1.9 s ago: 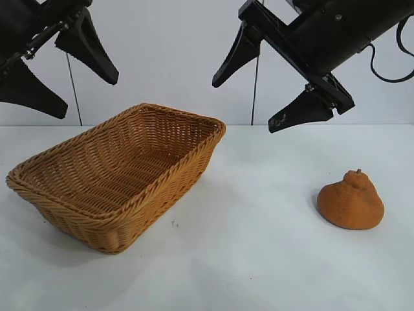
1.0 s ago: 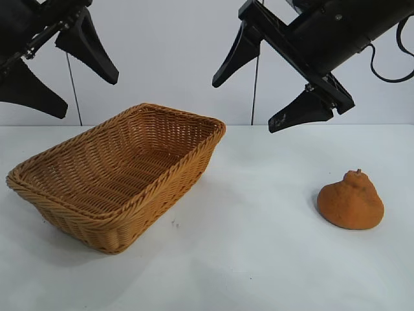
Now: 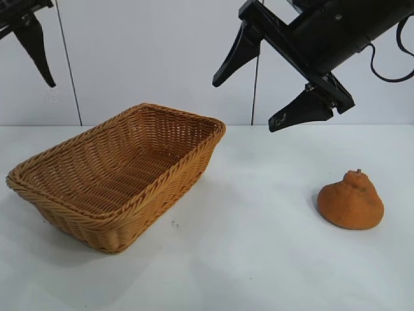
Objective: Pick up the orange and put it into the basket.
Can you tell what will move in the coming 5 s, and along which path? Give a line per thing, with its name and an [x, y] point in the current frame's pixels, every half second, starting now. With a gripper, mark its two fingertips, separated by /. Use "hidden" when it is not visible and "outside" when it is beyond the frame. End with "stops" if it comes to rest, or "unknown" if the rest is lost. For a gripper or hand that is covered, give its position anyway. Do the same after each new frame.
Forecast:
wicker basket: [117, 176] [117, 176] [117, 176] [139, 180] [151, 154] [159, 166] [167, 187] [173, 201] stops
left gripper: [0, 119]/[53, 85] [3, 186]/[67, 150] [27, 244]/[82, 198] [53, 232]/[69, 214] [57, 178]/[69, 175] [57, 177]/[81, 176] [57, 188]/[95, 187] [55, 194]/[111, 183] [15, 115]/[77, 113] outside outside

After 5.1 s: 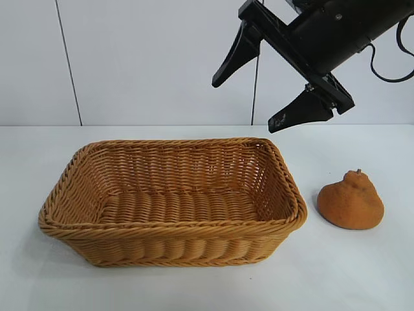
pear-shaped orange: [351, 201] [351, 201] [351, 201] [351, 201] [351, 201] [351, 201] [359, 182] [364, 103] [281, 63] [174, 105] [166, 187]
right gripper: [215, 85]/[271, 128] [212, 86]/[269, 130] [232, 51]/[294, 84] [304, 63]/[372, 83] [356, 81]/[412, 98] [330, 177]/[393, 193] [346, 181]/[384, 182] [356, 107]/[385, 99] [272, 67]/[304, 59] [168, 111]/[194, 105] [158, 191]/[182, 183]

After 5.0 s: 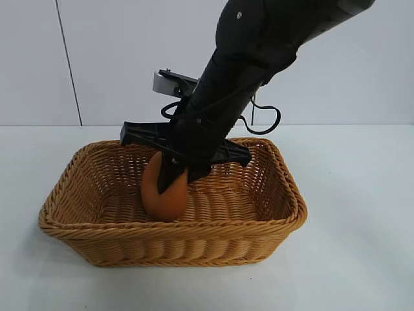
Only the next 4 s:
pear-shaped orange: [165, 187] [177, 197] [180, 200] stops
right gripper: [160, 192]/[182, 183] [133, 171]/[186, 175] [156, 100]/[215, 99] [234, 60]/[288, 59] [328, 51]/[382, 54] [370, 83]/[412, 88] outside outside outside

